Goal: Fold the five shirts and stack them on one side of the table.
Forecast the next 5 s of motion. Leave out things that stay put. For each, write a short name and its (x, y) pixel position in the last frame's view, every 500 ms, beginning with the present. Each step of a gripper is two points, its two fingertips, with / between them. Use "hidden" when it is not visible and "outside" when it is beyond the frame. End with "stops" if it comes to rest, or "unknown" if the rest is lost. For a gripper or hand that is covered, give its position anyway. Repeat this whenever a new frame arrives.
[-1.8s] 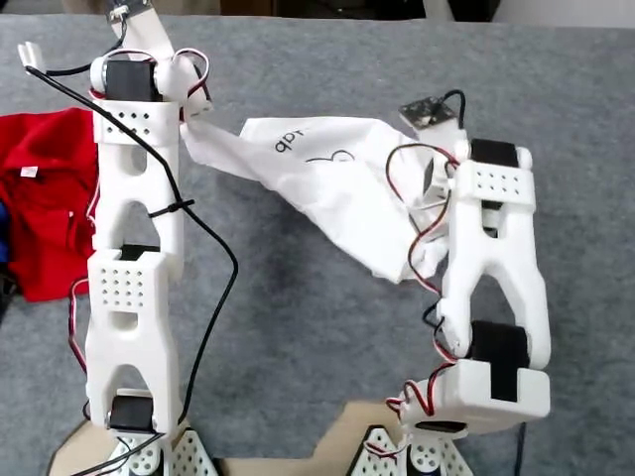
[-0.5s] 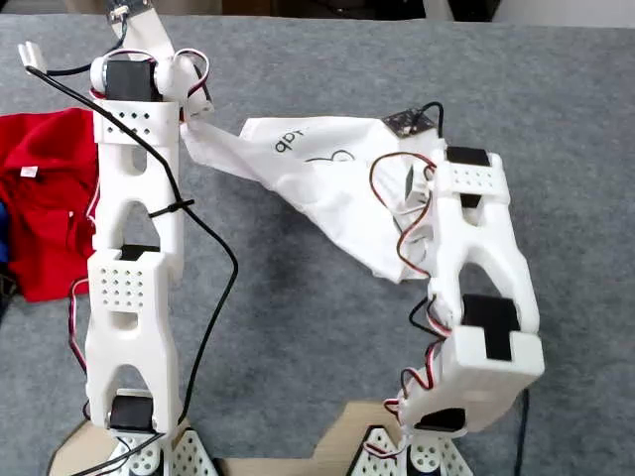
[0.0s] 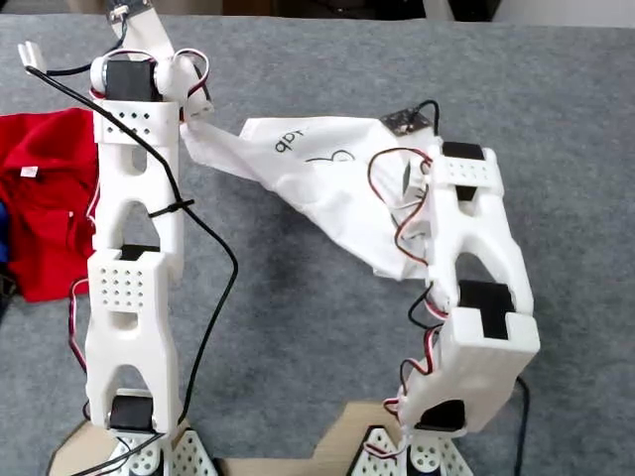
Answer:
white printed T-shirt: (363, 185) (363, 186) (362, 186) (360, 188) (356, 192) (350, 196) (344, 199) (337, 201) (329, 204) stops
left gripper: (185, 129)/(192, 125) (185, 129)/(192, 125) (185, 129)/(192, 125) (185, 129)/(192, 125) (185, 129)/(192, 125) (178, 128)/(185, 124) (164, 129)/(171, 125) (147, 130)/(154, 126) (134, 131)/(141, 127) stops
right gripper: (412, 247)/(427, 234) (409, 247)/(420, 238) (405, 248)/(414, 241) (389, 255)/(397, 248) (355, 268)/(362, 260) (312, 291)/(318, 283) (295, 300)/(300, 291) (283, 304)/(288, 295) (269, 318)/(273, 309) (262, 333)/(266, 324) (257, 335)/(262, 326)

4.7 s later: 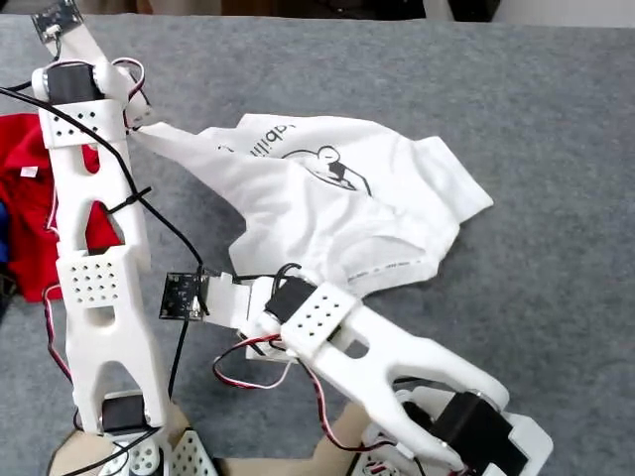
white printed T-shirt: (326, 207) (326, 207) (325, 206) (325, 202) (333, 190) (356, 183) (361, 205) (365, 228) (376, 231) (358, 193) (327, 164)
left gripper: (134, 131)/(141, 127) (134, 131)/(141, 127) (134, 131)/(141, 127) (134, 123)/(141, 118) (131, 102)/(139, 97) (118, 88)/(127, 81) (89, 95)/(99, 88) (61, 103)/(71, 95) (62, 95)/(73, 89) (118, 66)/(129, 61) (159, 47)/(168, 43)
right gripper: (259, 339)/(263, 330) (256, 332)/(261, 323) (254, 324)/(258, 315) (263, 305)/(269, 296) (320, 261)/(327, 251) (456, 193)/(467, 183) outside outside outside outside (431, 25)/(440, 18)

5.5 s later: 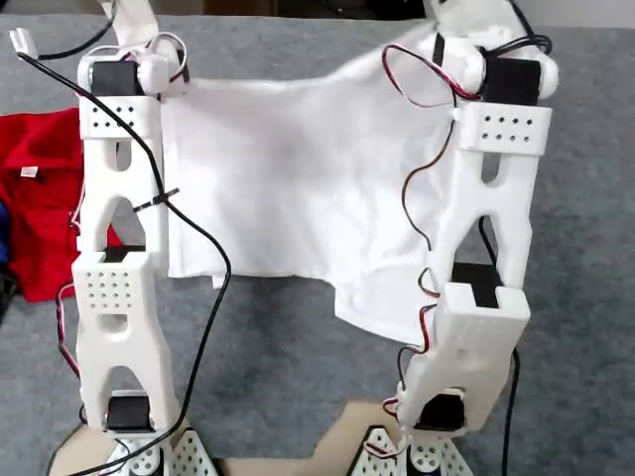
white printed T-shirt: (329, 185) (332, 212) (331, 218) (330, 223) (330, 227) (331, 229) (331, 231) (331, 232) (330, 233) stops
left gripper: (173, 87)/(182, 84) (185, 139)/(193, 137) (186, 161)/(195, 159) (187, 183)/(196, 182) (188, 211)/(198, 210) (187, 232)/(199, 232) (181, 233)/(198, 234) (177, 241)/(198, 241) (174, 237)/(197, 238) (172, 230)/(196, 231) (169, 224)/(195, 224)
right gripper: (440, 55)/(449, 48) (450, 101)/(460, 93) (447, 167)/(457, 159) (443, 232)/(453, 224) (439, 282)/(449, 274) (443, 297)/(453, 288) (448, 301)/(461, 290) (440, 313)/(458, 297) (439, 307)/(465, 279) (439, 296)/(473, 254) (439, 286)/(482, 229)

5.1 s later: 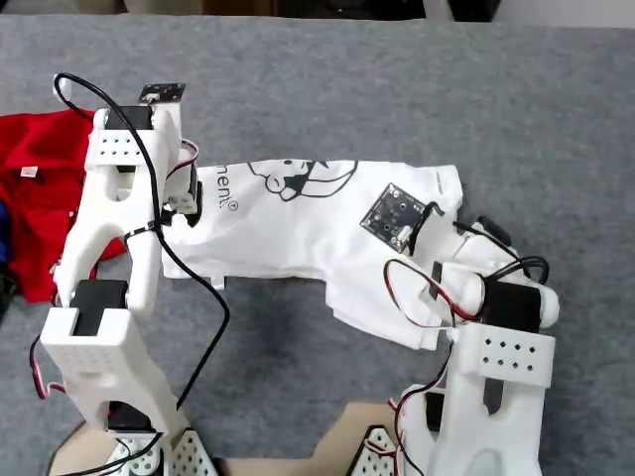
left gripper: (169, 222)/(195, 223) (149, 190)/(181, 189) (163, 164)/(186, 159) (183, 180)/(202, 174) (177, 167)/(196, 161) (180, 172)/(200, 167) (185, 179)/(203, 177) (182, 199)/(198, 196) (179, 198)/(195, 196) (175, 173)/(193, 168) (179, 208)/(196, 204)
right gripper: (440, 284)/(484, 224) (438, 275)/(483, 215) (413, 226)/(452, 186) (407, 212)/(440, 185) (421, 208)/(453, 183) (422, 209)/(456, 182) (423, 208)/(457, 179) (418, 212)/(452, 184) (433, 216)/(463, 193) (442, 208)/(475, 182) (429, 246)/(464, 217)

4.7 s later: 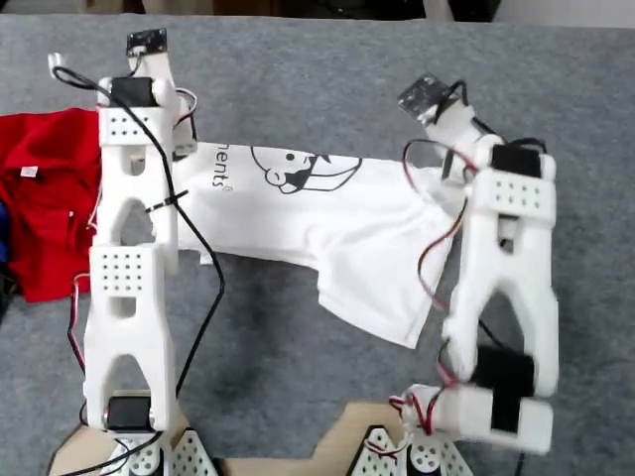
white printed T-shirt: (323, 224) (323, 224) (323, 224) (323, 224) (323, 224) (323, 224) (323, 225) (323, 226) (318, 221) (315, 215) (314, 212)
left gripper: (173, 161)/(192, 155) (183, 239)/(199, 237) (180, 240)/(196, 238) (180, 217)/(197, 215) (177, 213)/(193, 208) (147, 238)/(160, 230) stops
right gripper: (444, 203)/(479, 176) (419, 274)/(453, 244) (427, 295)/(460, 270) (421, 304)/(455, 271) (389, 332)/(418, 293) (369, 348)/(394, 310) (364, 338)/(383, 310) (364, 324)/(374, 310) (374, 282)/(381, 273) (385, 222)/(392, 213) (386, 195)/(393, 184)

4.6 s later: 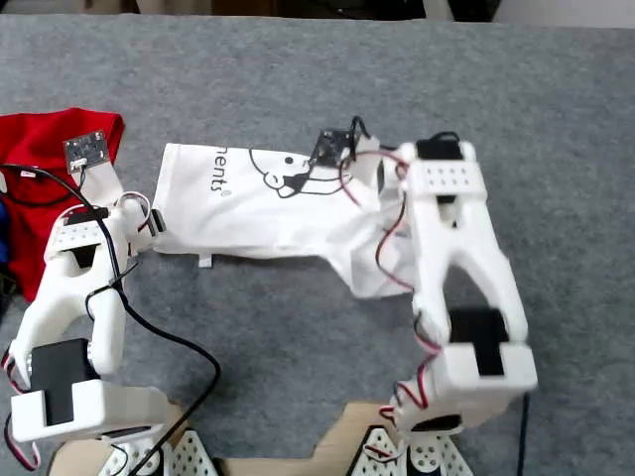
right gripper: (387, 209)/(394, 200) (385, 191)/(393, 180) (383, 173)/(392, 159) (383, 168)/(393, 151) (389, 215)/(401, 193) (389, 254)/(403, 228) (363, 262)/(377, 238) (357, 235)/(371, 211) (351, 209)/(365, 185) (365, 212)/(381, 188) (383, 222)/(402, 200)

